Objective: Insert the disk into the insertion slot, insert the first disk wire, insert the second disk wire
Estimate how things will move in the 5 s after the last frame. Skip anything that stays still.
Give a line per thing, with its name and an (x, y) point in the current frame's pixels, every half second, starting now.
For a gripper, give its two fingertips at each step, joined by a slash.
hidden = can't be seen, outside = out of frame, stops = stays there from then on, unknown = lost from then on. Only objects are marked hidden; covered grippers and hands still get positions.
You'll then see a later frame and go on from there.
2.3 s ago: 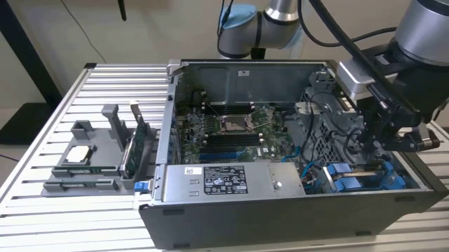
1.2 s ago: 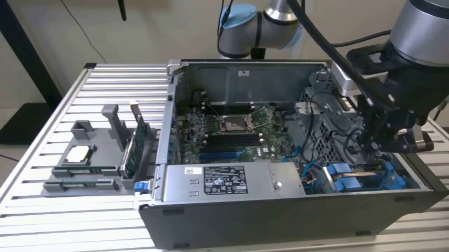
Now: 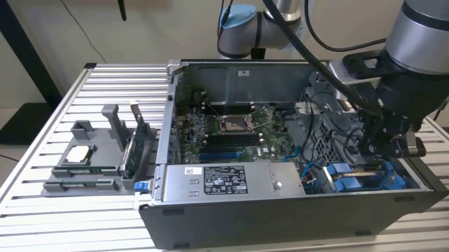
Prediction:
gripper: (366, 149)/(367, 152) (366, 151)/(368, 154) (367, 154)/(368, 157) (363, 156)/(365, 159) (362, 156)/(364, 159) stops

